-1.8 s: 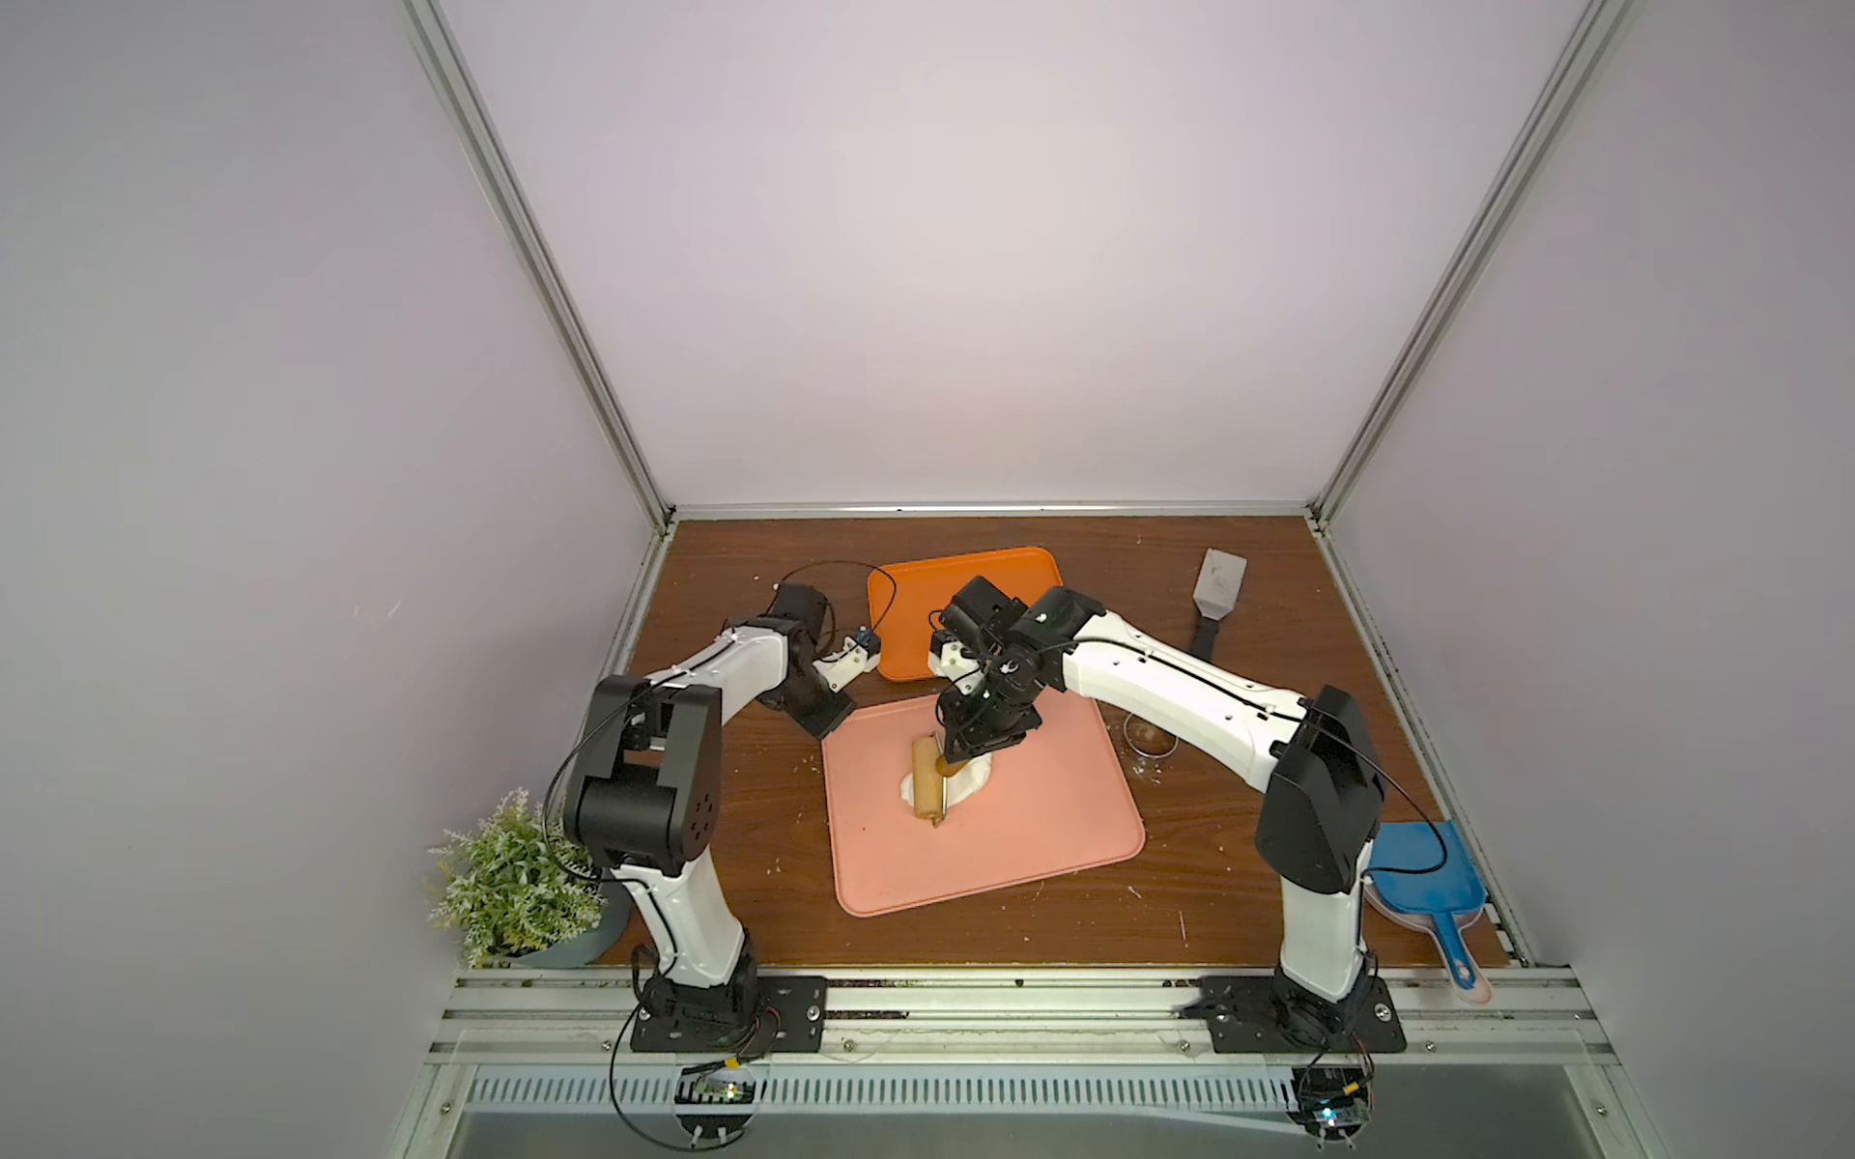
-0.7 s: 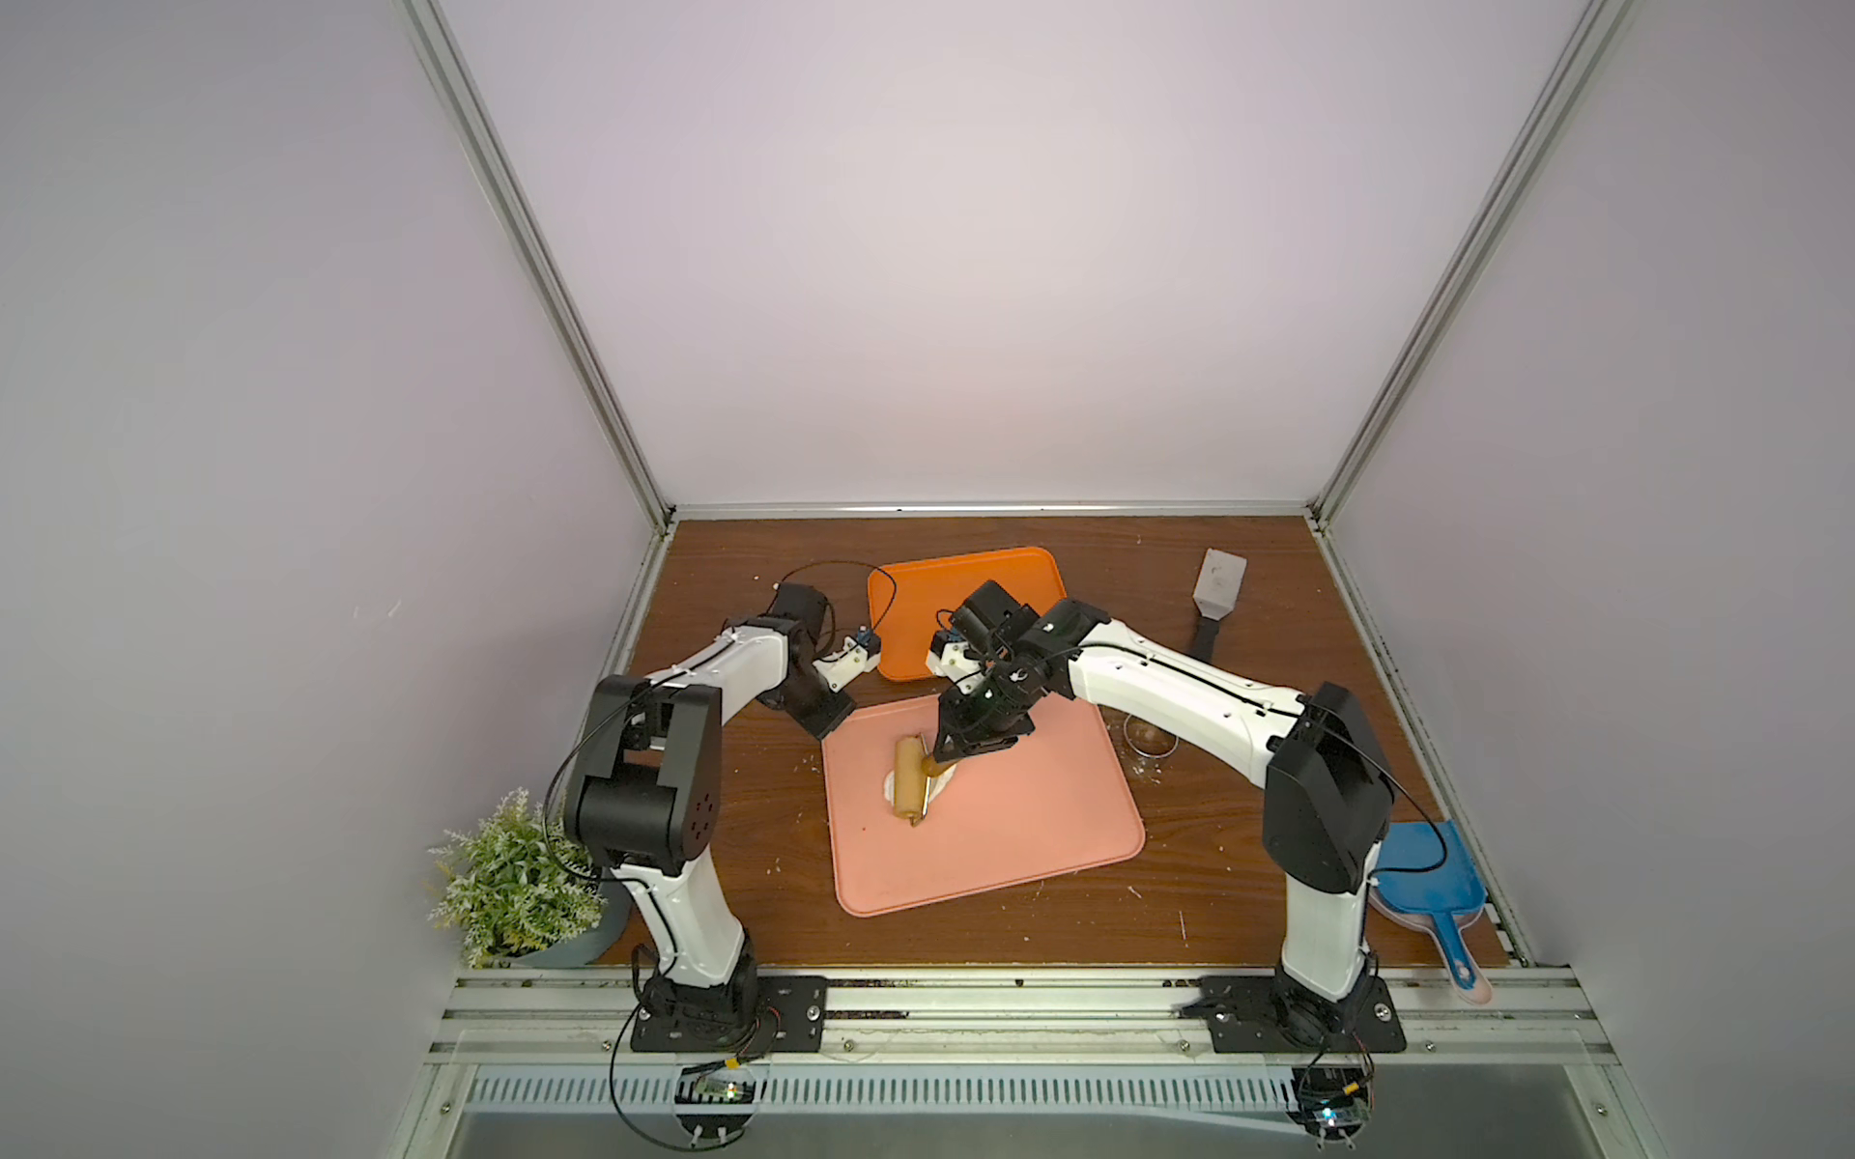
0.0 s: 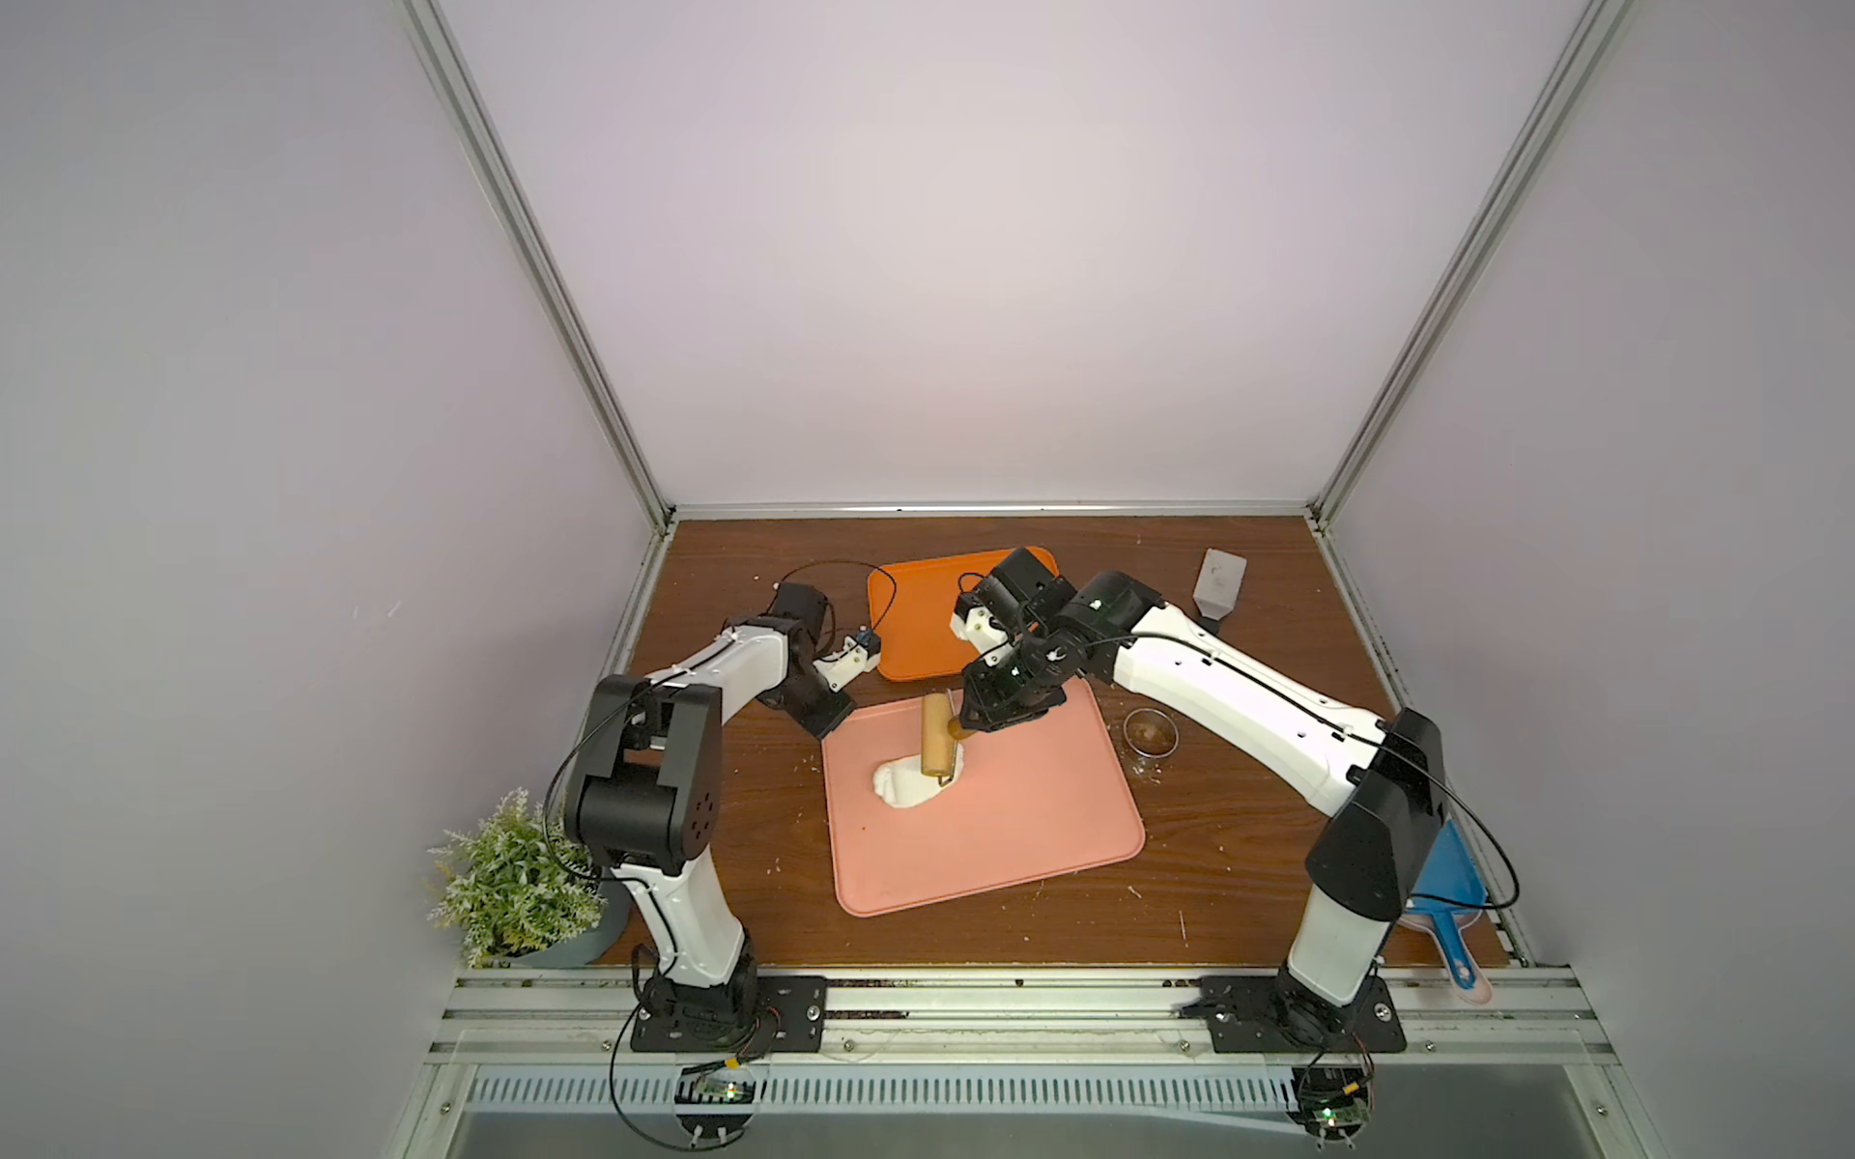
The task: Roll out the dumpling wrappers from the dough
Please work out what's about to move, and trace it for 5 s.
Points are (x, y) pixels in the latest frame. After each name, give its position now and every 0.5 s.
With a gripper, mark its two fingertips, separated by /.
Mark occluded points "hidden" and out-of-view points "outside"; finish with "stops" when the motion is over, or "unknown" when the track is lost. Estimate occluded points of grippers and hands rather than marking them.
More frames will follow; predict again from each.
wooden dough roller: (942, 730) (936, 739) (941, 746) (943, 737) (945, 727) (964, 725) (966, 748) (970, 751) (988, 757) (999, 760) (1009, 762)
white dough: (916, 777) (916, 777) (922, 777) (920, 774) (920, 768) (931, 770) (933, 771) (936, 768) (950, 768) (961, 770) (971, 768)
robot's right gripper: (959, 724)/(975, 718) (951, 728)/(970, 727) (965, 737)/(985, 740) (969, 748)/(988, 753) (963, 734)/(980, 740) (984, 723)/(1003, 724) (981, 736)/(1000, 736) (1000, 750)/(1016, 754) (1026, 760)/(1043, 764) (1040, 765)/(1056, 769) (1051, 771)/(1067, 775)

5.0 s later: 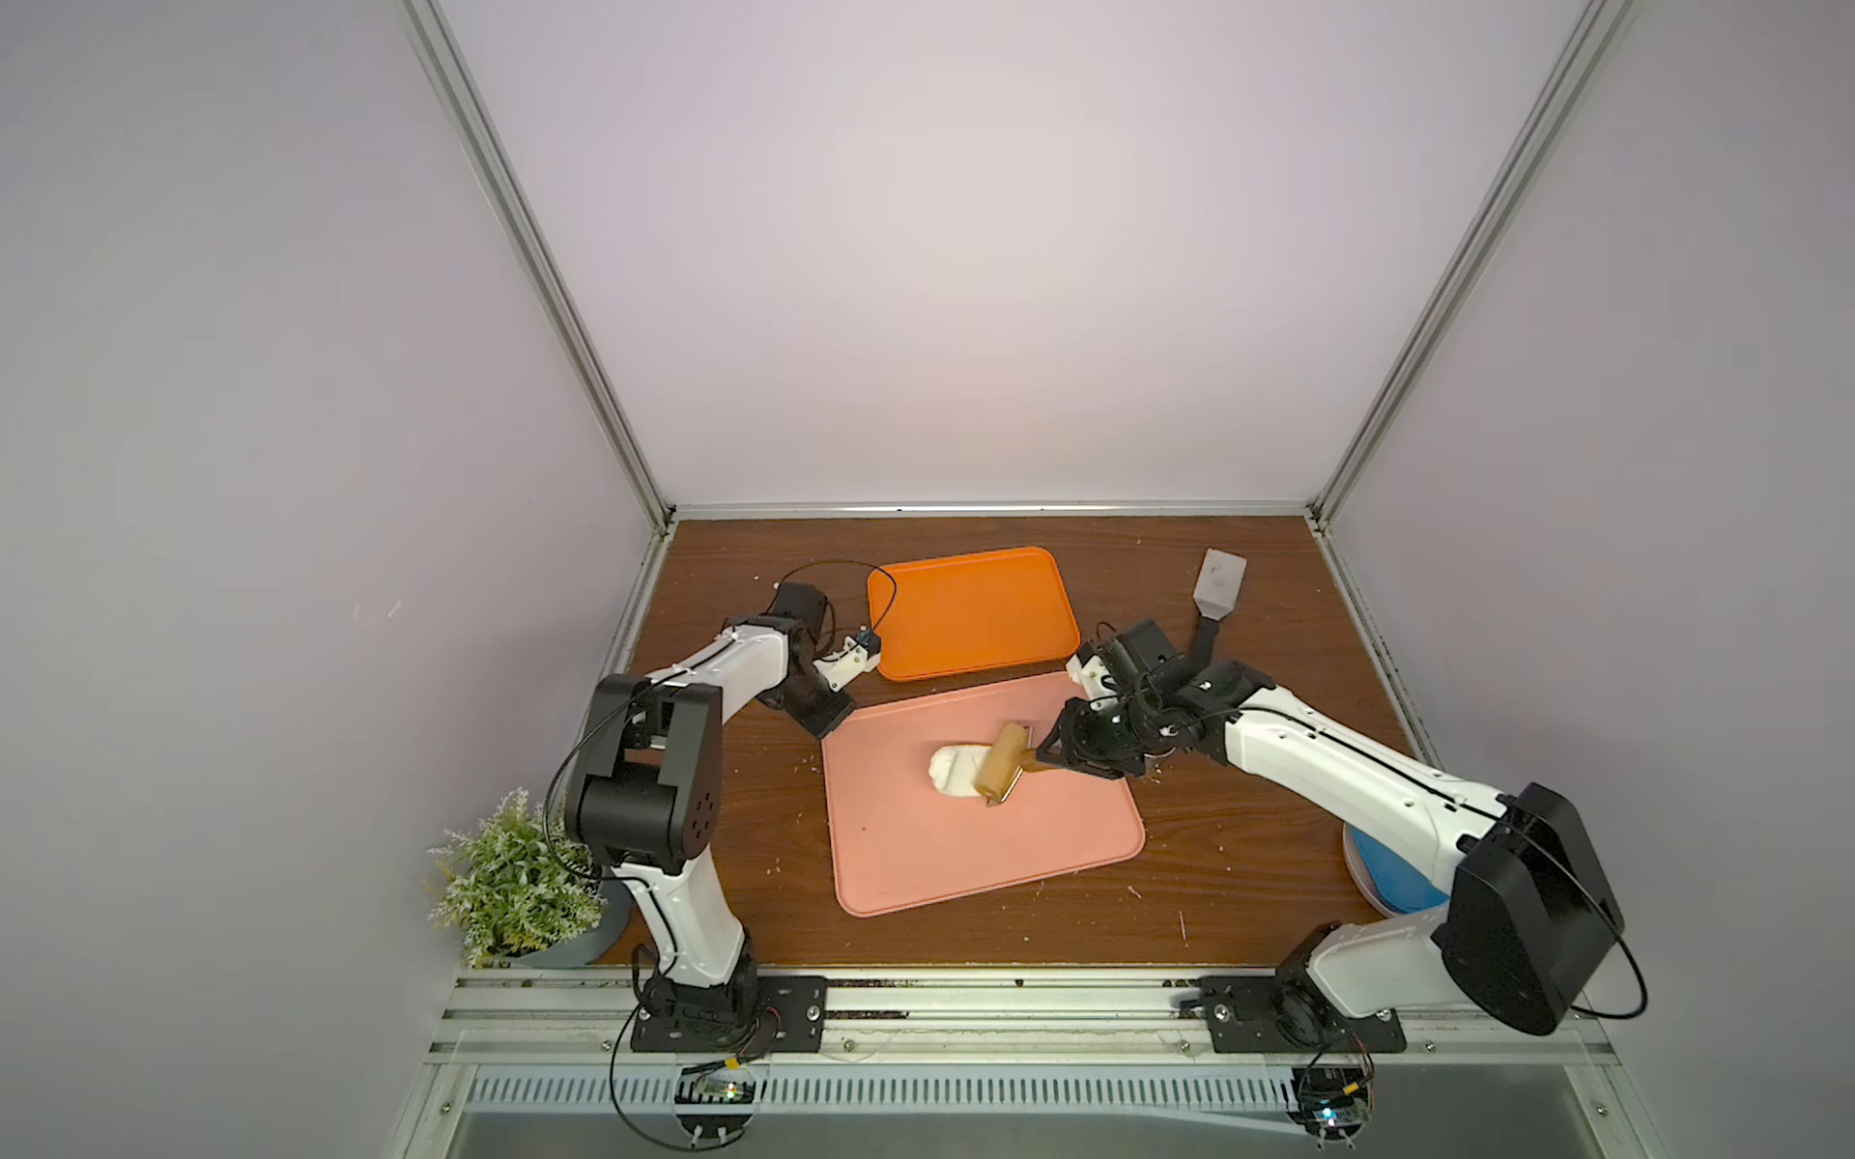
robot's right gripper: (1051, 771)/(1067, 775) (1054, 776)/(1071, 779) (1053, 774)/(1070, 778) (1030, 770)/(1047, 774) (1013, 752)/(1030, 751) (1031, 754)/(1049, 750) (1034, 739)/(1052, 737) (1056, 765)/(1075, 763) (1056, 756)/(1076, 754) (1045, 742)/(1064, 739) (1051, 763)/(1070, 761)

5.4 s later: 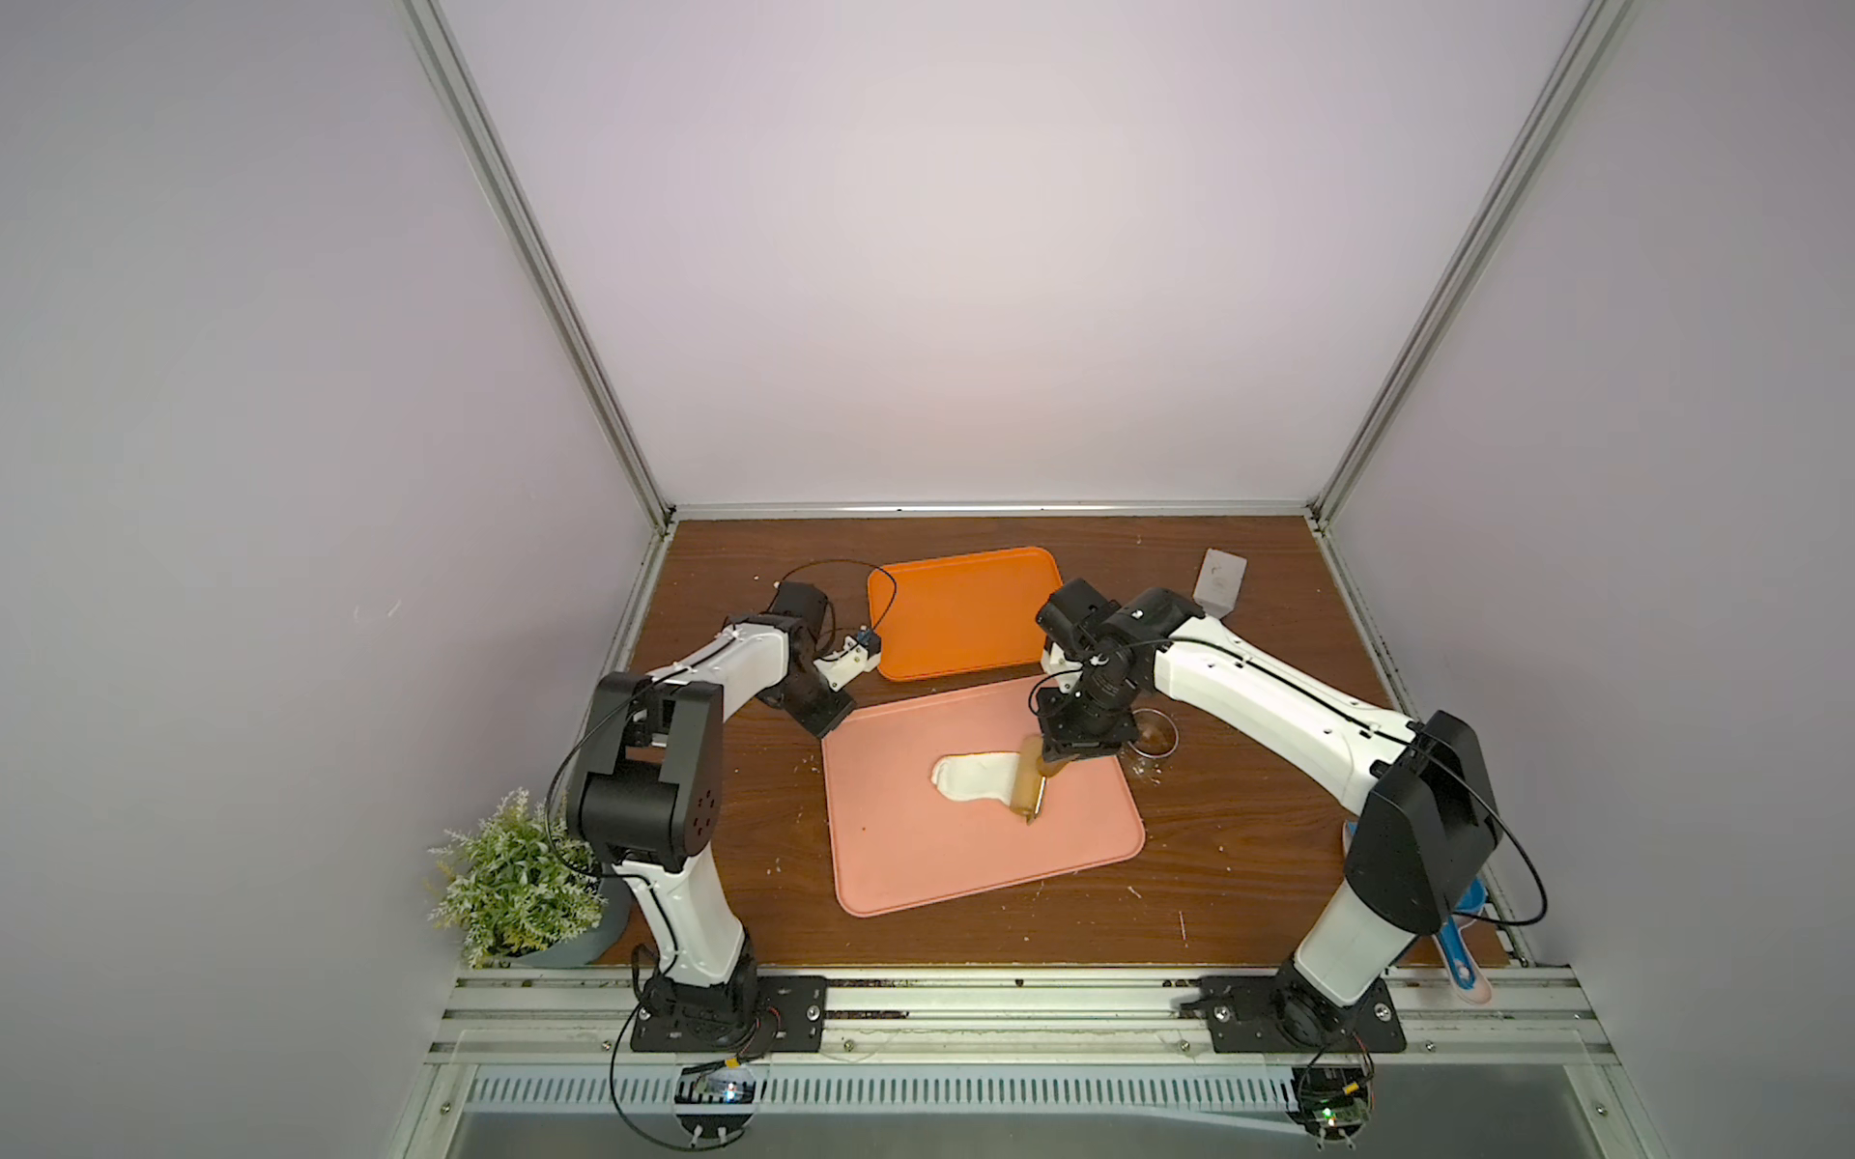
wooden dough roller: (1035, 771) (1035, 774) (1040, 759) (1026, 764) (1014, 777) (1008, 775) (988, 769) (936, 739) (933, 745) (930, 748) (893, 751)
robot's right gripper: (1053, 768)/(1072, 767) (1065, 779)/(1084, 778) (1051, 748)/(1069, 744) (1039, 746)/(1057, 741) (1027, 770)/(1044, 765) (1023, 774)/(1040, 771) (1013, 764)/(1029, 758) (959, 725)/(974, 719) (954, 728)/(970, 724) (954, 738)/(970, 735) (929, 746)/(945, 743)

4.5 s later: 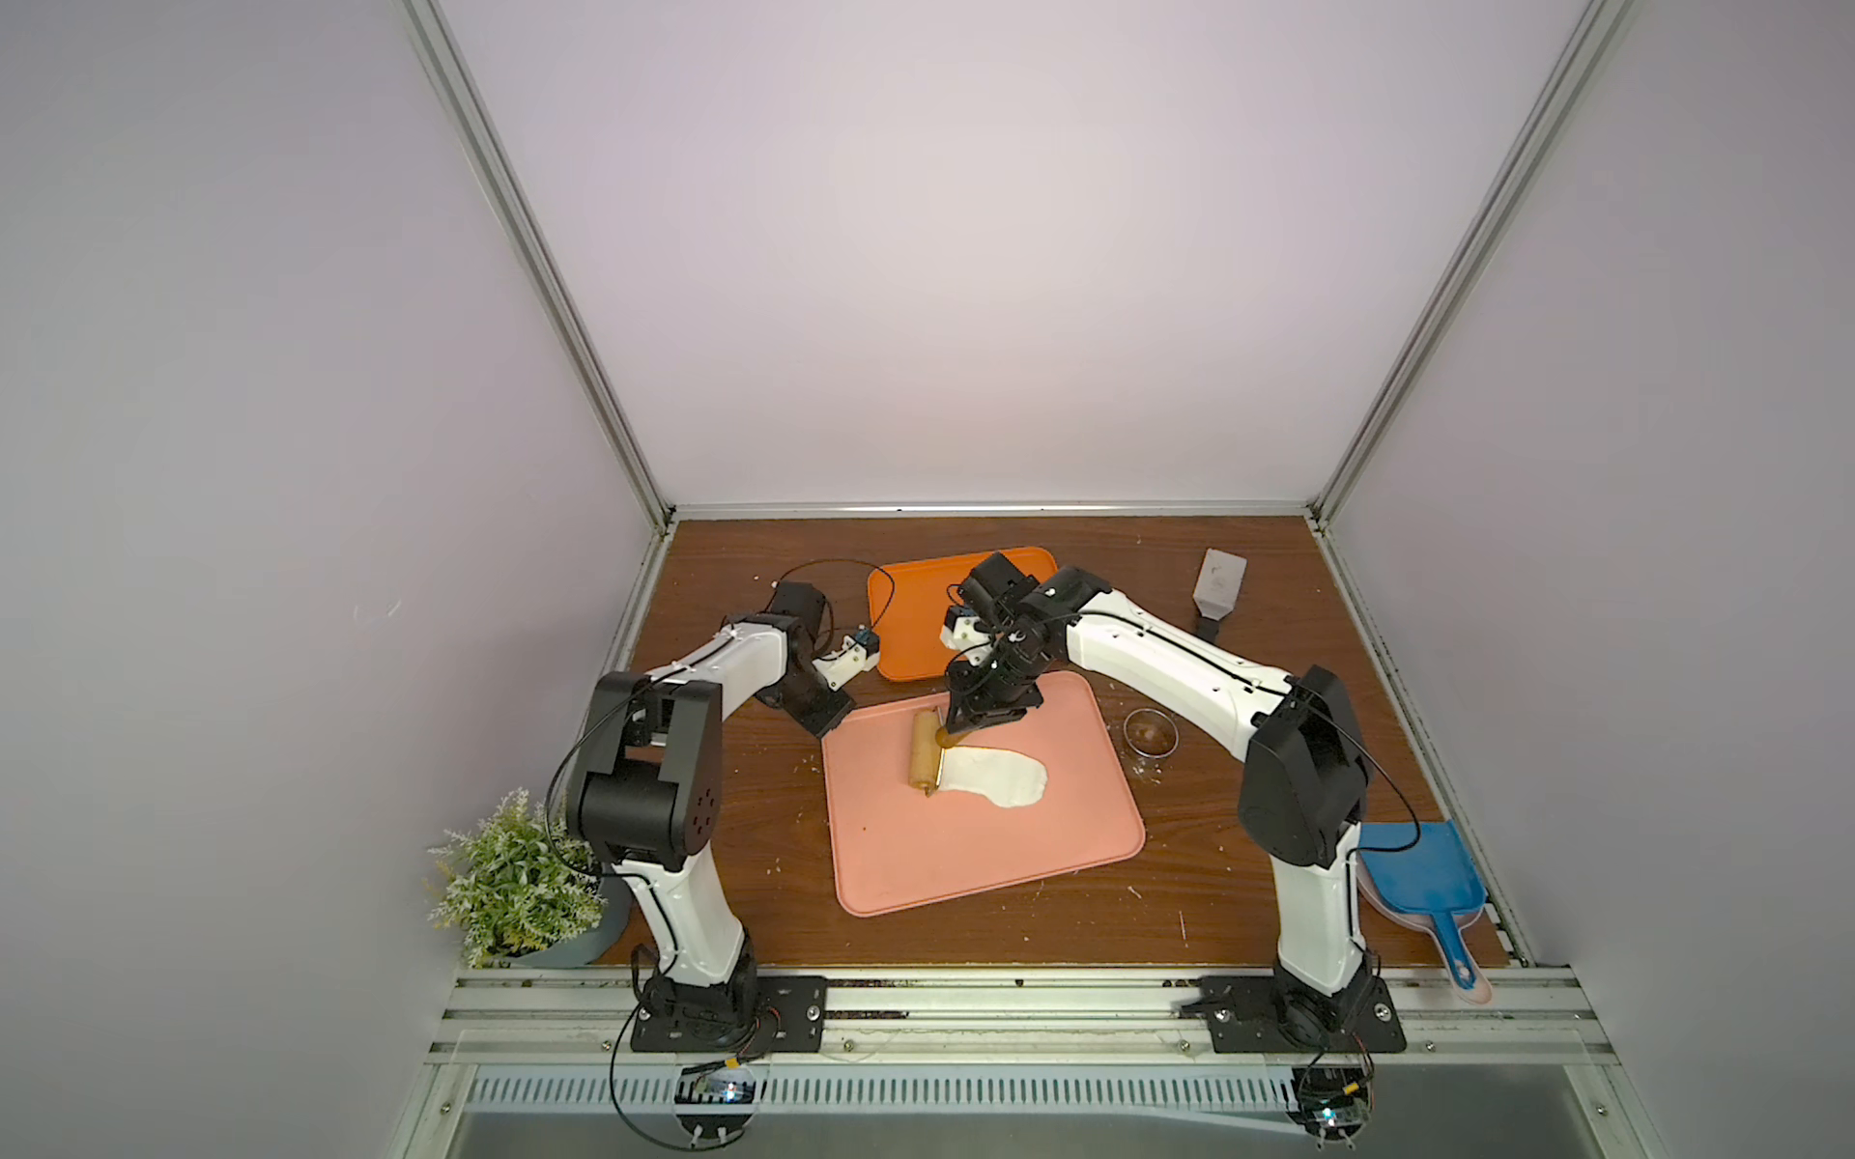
wooden dough roller: (930, 748) (893, 751) (889, 723) (937, 742) (952, 760) (947, 753) (939, 742) (937, 757) (932, 758) (926, 760) (918, 762)
robot's right gripper: (954, 738)/(970, 735) (929, 746)/(945, 743) (897, 704)/(915, 698) (946, 721)/(963, 714) (958, 745)/(975, 737) (945, 728)/(961, 720) (945, 726)/(962, 717) (946, 744)/(962, 736) (947, 761)/(962, 754) stops

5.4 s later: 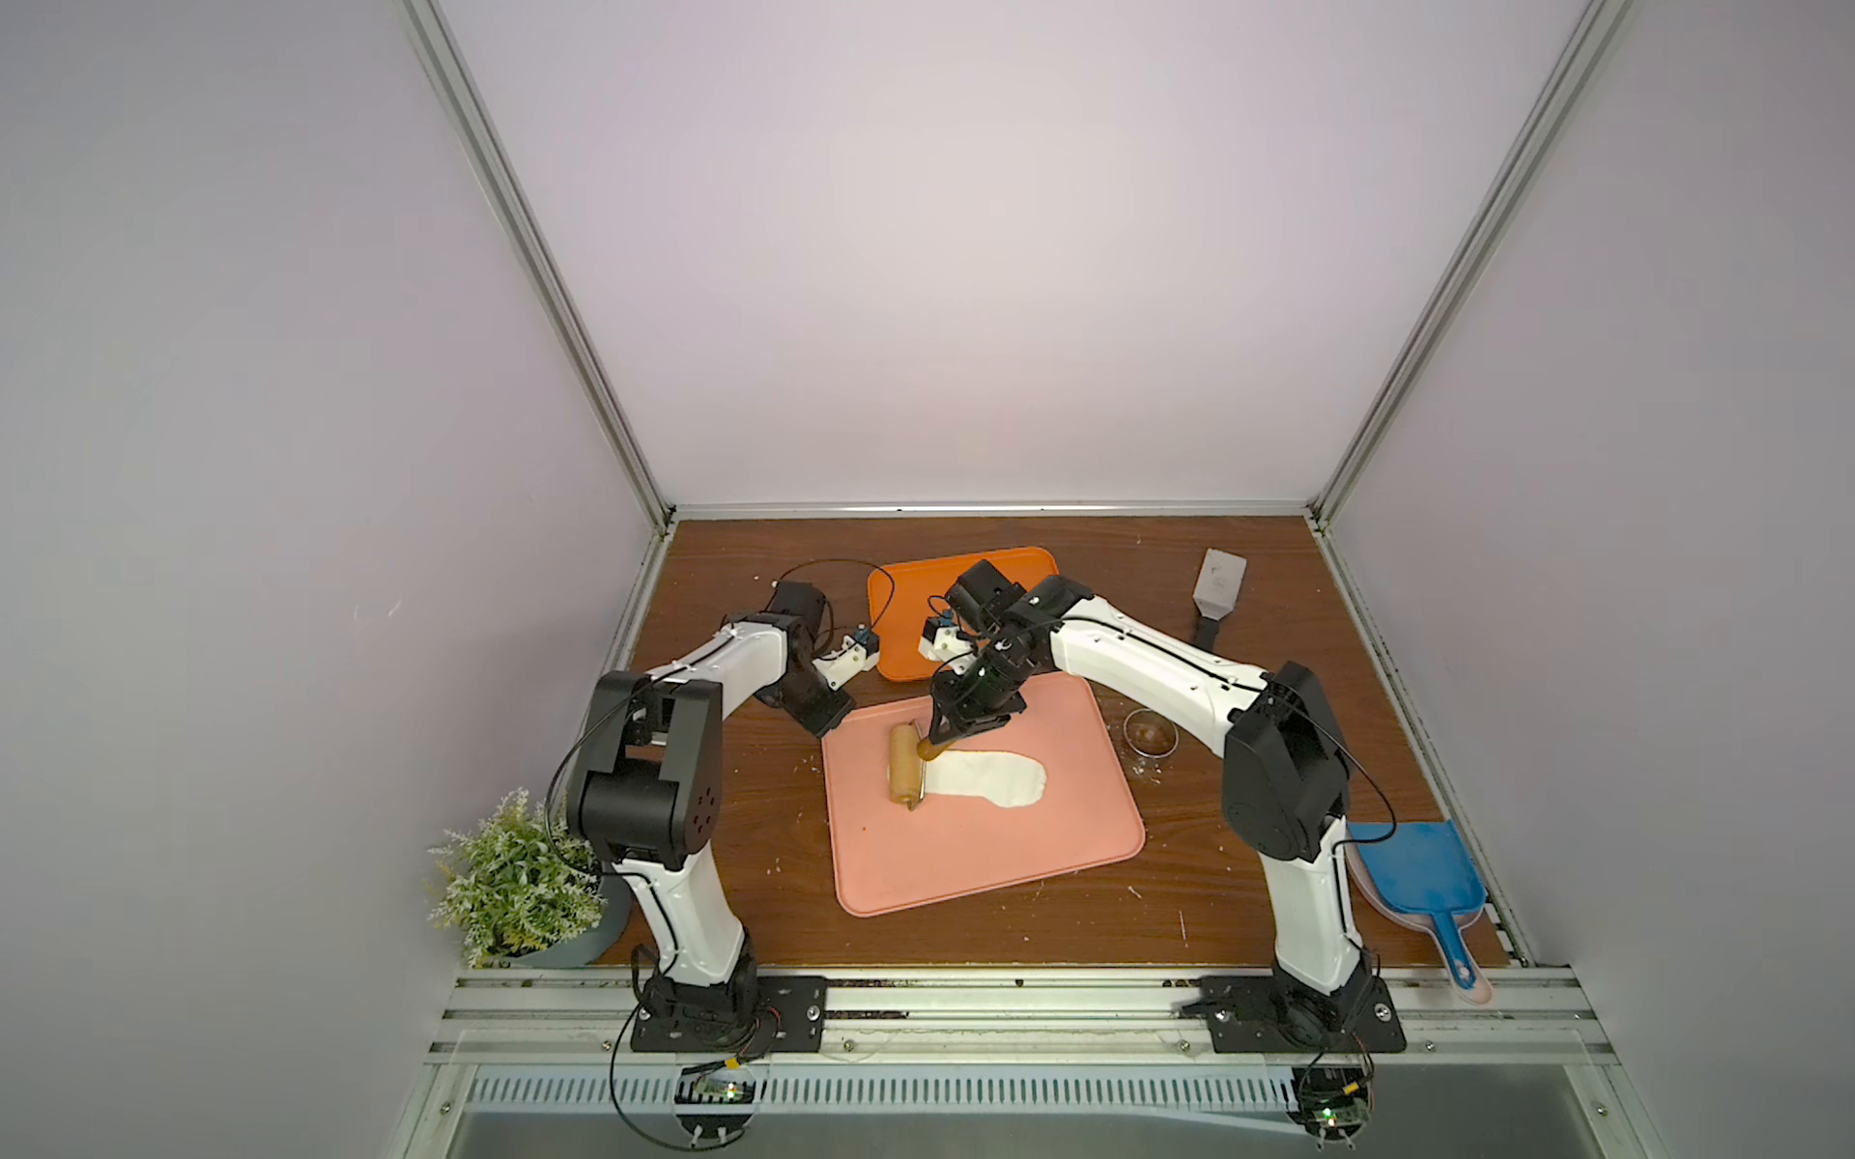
wooden dough roller: (913, 762) (903, 762) (908, 748) (908, 745) (898, 756) (896, 768) (891, 761) (897, 748) (939, 745) (995, 744) (1020, 752)
robot's right gripper: (929, 749)/(943, 745) (919, 741)/(934, 737) (924, 732)/(940, 727) (928, 727)/(944, 721) (901, 744)/(916, 733) (888, 771)/(901, 754) (907, 782)/(920, 765) (913, 755)/(927, 739) (954, 754)/(972, 753) (1006, 737)/(1024, 747) (1030, 755)/(1046, 770)

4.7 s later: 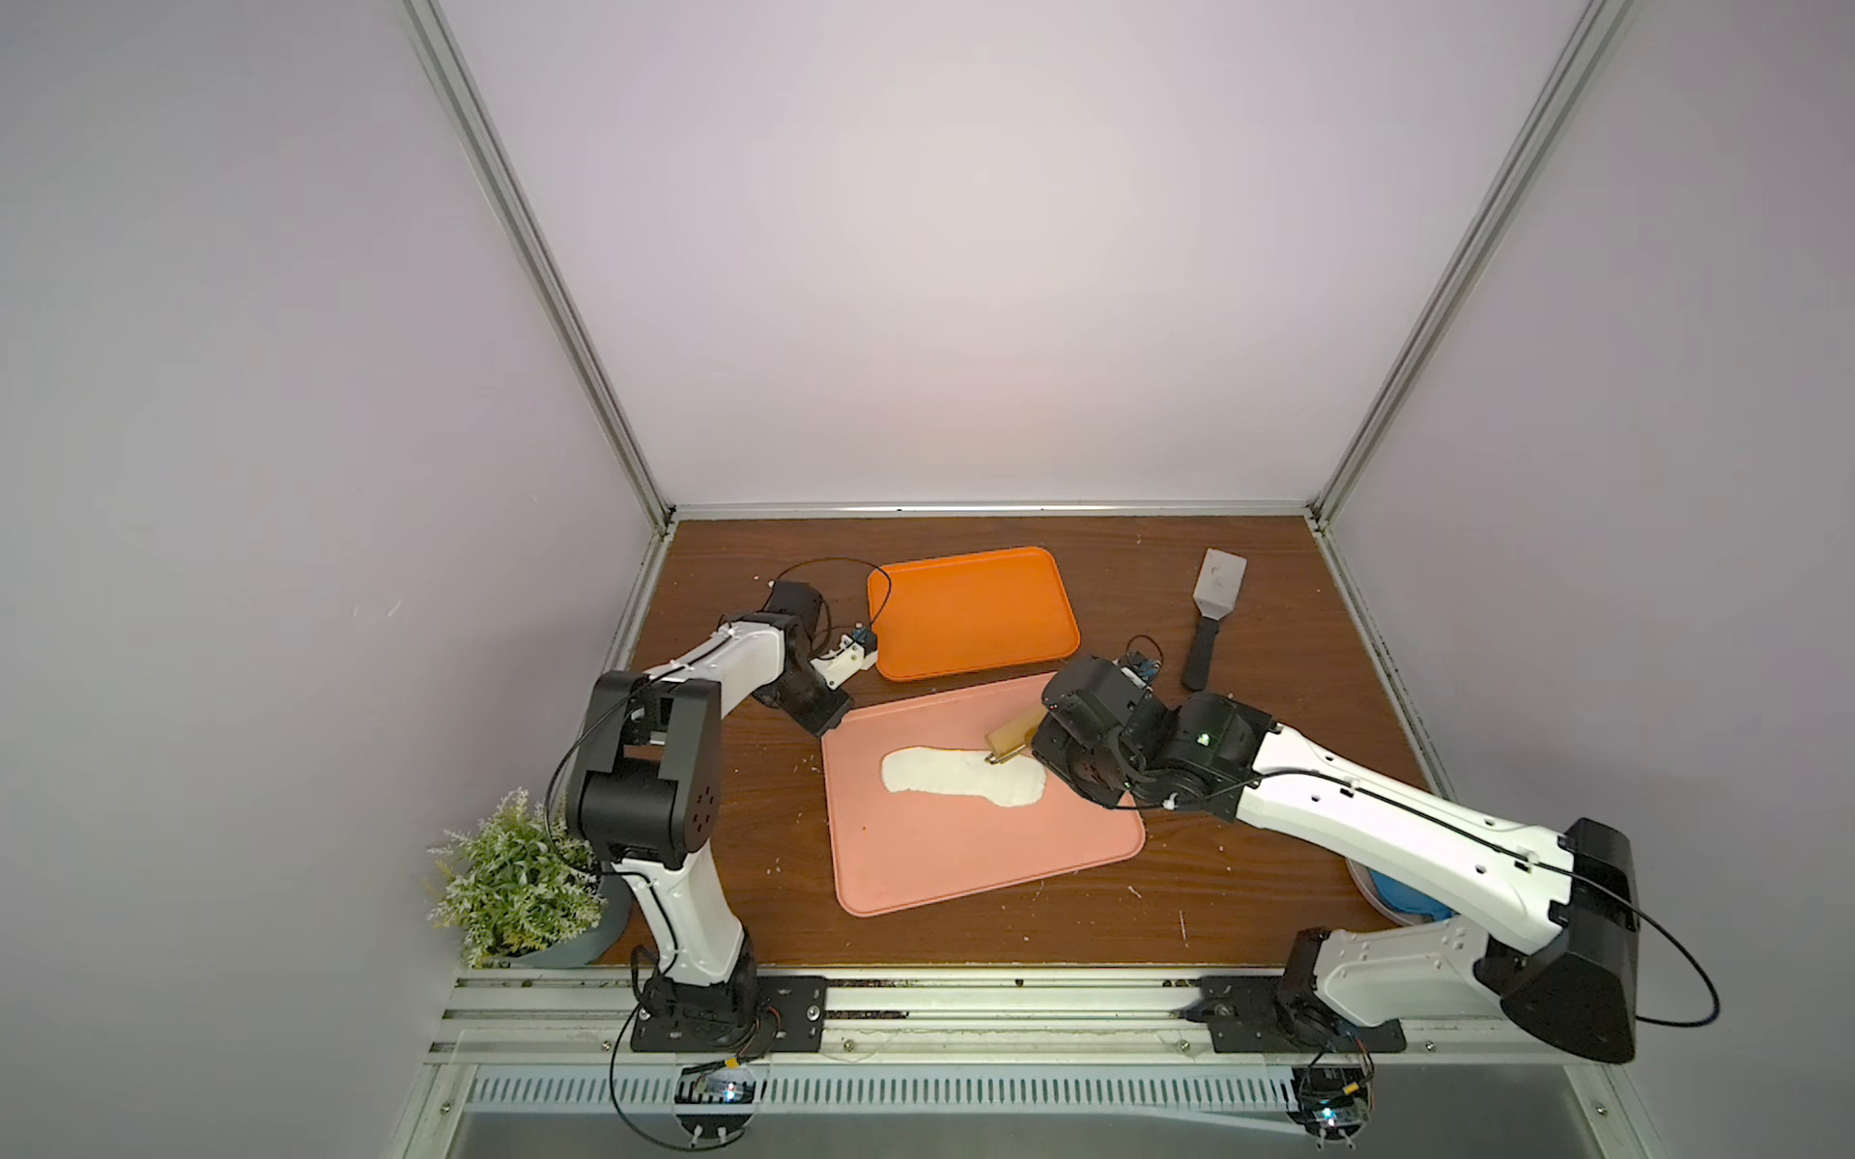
robot's right gripper: (1032, 741)/(1049, 754) (1020, 757)/(1035, 771) (1025, 762)/(1039, 778) (1032, 764)/(1043, 782) (1030, 733)/(1040, 751) (1042, 761)/(1055, 778) (1049, 776)/(1060, 794) (1044, 756)/(1054, 774) (1046, 735)/(1058, 752) (1048, 763)/(1062, 779) (1057, 774)/(1068, 792)

